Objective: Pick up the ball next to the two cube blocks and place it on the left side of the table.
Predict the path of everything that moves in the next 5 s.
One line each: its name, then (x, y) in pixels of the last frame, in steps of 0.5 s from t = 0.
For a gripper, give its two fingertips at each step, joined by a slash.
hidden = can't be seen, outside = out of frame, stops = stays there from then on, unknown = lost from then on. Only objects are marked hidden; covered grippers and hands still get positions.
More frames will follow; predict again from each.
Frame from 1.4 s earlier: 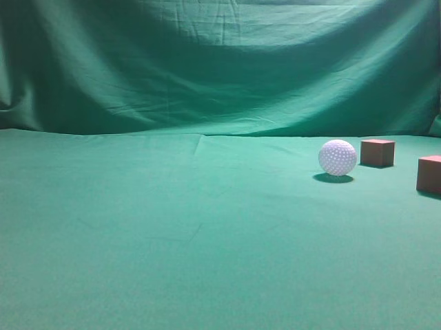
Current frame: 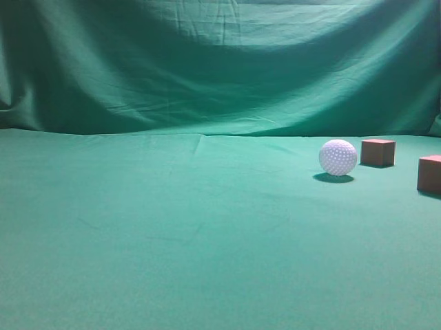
white dimpled ball: (338, 157) (338, 157) (338, 157) (338, 157) (273, 151) (171, 141) (69, 131) (25, 140) (25, 155) (24, 159) (25, 162)
robot's right gripper: outside outside outside (308, 111)/(347, 115) (319, 156)/(341, 154) (256, 101)/(276, 104) (27, 88)/(57, 92) (4, 136)/(34, 138) outside/(42, 149) outside outside

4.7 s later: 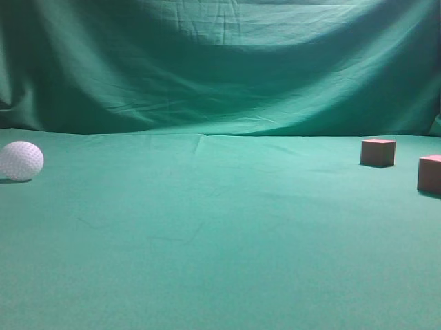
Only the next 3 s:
white dimpled ball: (21, 161) (27, 162) (29, 163) stops

